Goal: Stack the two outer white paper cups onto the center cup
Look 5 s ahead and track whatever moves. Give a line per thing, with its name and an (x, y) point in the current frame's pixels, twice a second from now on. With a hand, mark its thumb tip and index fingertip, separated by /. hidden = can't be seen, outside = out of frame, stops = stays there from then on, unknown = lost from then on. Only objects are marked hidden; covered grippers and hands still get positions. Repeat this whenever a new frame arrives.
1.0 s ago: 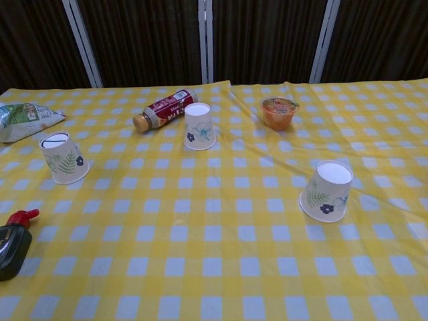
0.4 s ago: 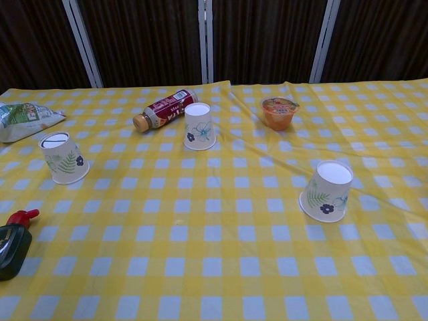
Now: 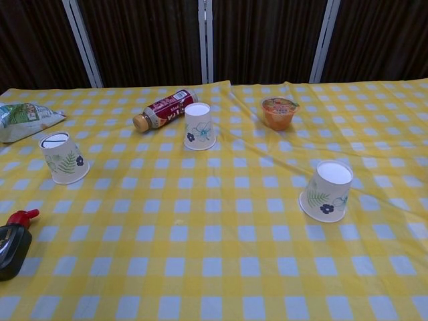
white paper cup with floral print: (65, 159) (65, 159) (65, 159) (63, 160) (68, 132) (115, 89) (164, 78) (182, 86) (194, 100) (198, 117) (199, 124)
left robot hand: outside outside (44, 154)/(68, 122) (46, 156)/(64, 130) (50, 129)/(66, 103) (97, 85)/(111, 58) (149, 73)/(162, 47) (169, 81)/(181, 57) (173, 91)/(190, 55) (126, 99)/(144, 39) outside

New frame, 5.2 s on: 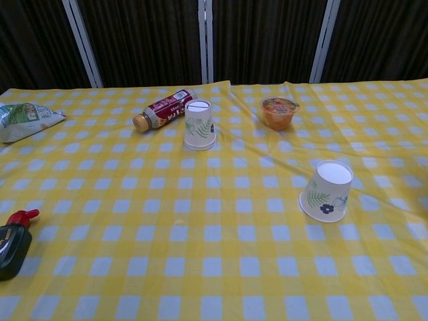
white paper cup with floral print: (327, 192) (327, 192) (327, 192) (327, 192) (327, 192) (319, 169) (267, 101) (231, 84) (215, 85) (204, 91) (200, 106)
right robot hand: outside (385, 193)/(348, 143) (360, 191)/(332, 152) (347, 191)/(322, 155) (341, 192)/(322, 161) (332, 169)/(318, 139) (278, 100)/(270, 68) (239, 83)/(235, 53) (220, 85)/(220, 56) (208, 92)/(207, 64) (211, 94)/(210, 59)

